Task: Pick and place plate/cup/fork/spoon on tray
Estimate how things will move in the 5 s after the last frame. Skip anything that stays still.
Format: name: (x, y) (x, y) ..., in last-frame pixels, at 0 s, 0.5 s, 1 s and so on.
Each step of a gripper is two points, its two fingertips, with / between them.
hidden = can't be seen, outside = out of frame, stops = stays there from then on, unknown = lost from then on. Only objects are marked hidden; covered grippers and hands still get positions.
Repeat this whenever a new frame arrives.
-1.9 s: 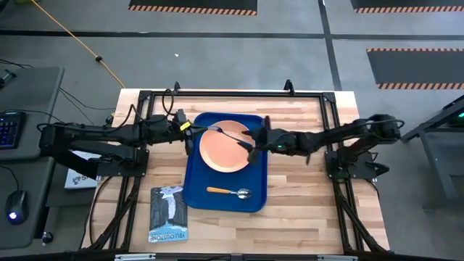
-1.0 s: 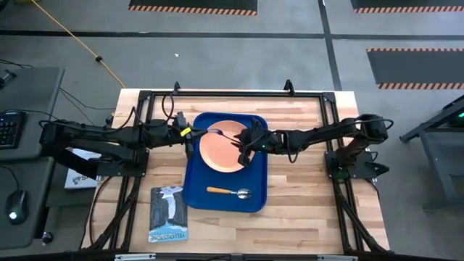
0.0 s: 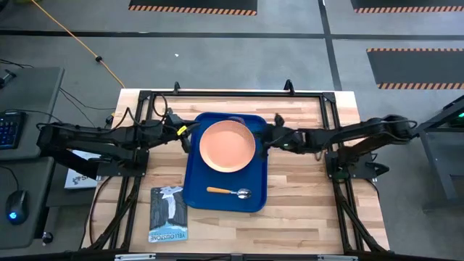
iridescent metal fork: (243, 125) (253, 121) (234, 134) (227, 139) (227, 139) (227, 138) (226, 138) (222, 144) (229, 151) (231, 155) (231, 155)
robot's left gripper: (198, 122)/(200, 124) (208, 123)/(210, 129) (229, 131)/(230, 142) (229, 134)/(230, 146) (229, 135)/(230, 144) (229, 138)/(229, 138) (224, 132)/(224, 132) (222, 140)/(222, 140) (232, 149)/(232, 149) stops
robot's right gripper: (253, 133)/(253, 133) (256, 131)/(256, 131) (231, 143)/(231, 142) (229, 144)/(229, 144) (229, 143)/(229, 143) (229, 145)/(229, 145) (234, 144)/(236, 138) (235, 150)/(237, 142) (234, 150)/(236, 141) (230, 150)/(231, 141) (230, 146)/(231, 144)

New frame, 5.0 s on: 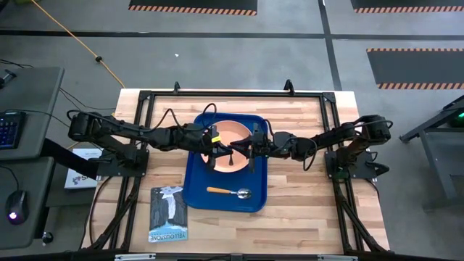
iridescent metal fork: (231, 155) (231, 156) (236, 152) (242, 141) (240, 134) (235, 130) (232, 128) (230, 126) (227, 128) (225, 158) (226, 181)
robot's left gripper: (233, 153)/(233, 153) (233, 152)/(233, 153) (226, 144)/(226, 148) (213, 131)/(214, 136) (224, 134)/(225, 139) (224, 133)/(224, 140) (222, 132)/(223, 139) (222, 134)/(223, 134) (212, 128)/(213, 128) (205, 168)/(205, 168) (206, 189)/(206, 189)
robot's right gripper: (230, 146)/(231, 144) (230, 145)/(230, 145) (237, 140)/(237, 140) (255, 130)/(255, 130) (255, 119)/(255, 119) (247, 120)/(247, 120) (246, 120)/(246, 120) (246, 120)/(246, 120) (250, 116)/(256, 107) (264, 122)/(273, 111) (264, 125)/(272, 114)

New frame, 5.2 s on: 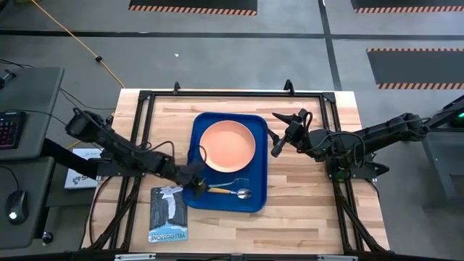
robot's left gripper: (209, 189)/(209, 189) (210, 184)/(210, 184) (208, 180)/(209, 181) (208, 179)/(209, 179) (207, 178)/(209, 180) (209, 173)/(210, 176) (207, 142)/(207, 142) (204, 134)/(204, 134) stops
robot's right gripper: (264, 126)/(272, 114) (264, 127)/(272, 116) (264, 127)/(272, 116) (264, 128)/(272, 116) (264, 128)/(272, 116) (262, 134)/(269, 122) (262, 159)/(265, 156) (246, 172)/(251, 168) (245, 171)/(249, 168) (245, 170)/(246, 169) (245, 176)/(245, 176)

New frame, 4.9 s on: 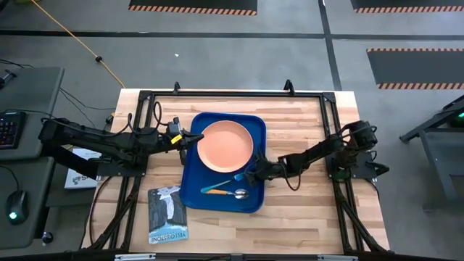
robot's left gripper: (204, 136)/(204, 136) (204, 136)/(204, 136) (204, 136)/(204, 136) (204, 136)/(204, 136) (204, 136)/(204, 136) (202, 136)/(202, 136) (195, 130)/(195, 130) (192, 133)/(192, 133) (192, 133)/(192, 133) (192, 133)/(192, 133) (184, 129)/(184, 129)
robot's right gripper: (244, 175)/(244, 175) (248, 174)/(248, 174) (249, 179)/(249, 179) (249, 180)/(250, 180) (248, 179)/(252, 177) (280, 151)/(285, 145) (278, 129)/(282, 122) (253, 125)/(256, 117) stops

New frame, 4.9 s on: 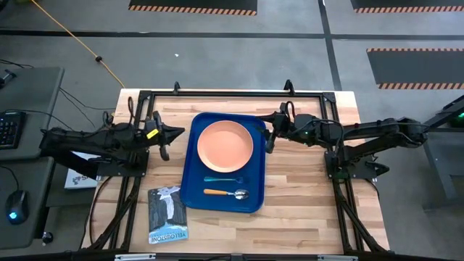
robot's left gripper: (185, 129)/(185, 129) (185, 140)/(185, 140) (179, 137)/(179, 137) (180, 138)/(180, 138) (182, 143)/(182, 143) stops
robot's right gripper: (253, 125)/(256, 118) (253, 125)/(256, 118) (253, 126)/(256, 118) (257, 128)/(261, 121) (261, 133)/(264, 125) (275, 130)/(277, 122) (298, 129)/(299, 122) (295, 139)/(296, 132) (291, 143)/(292, 136) stops

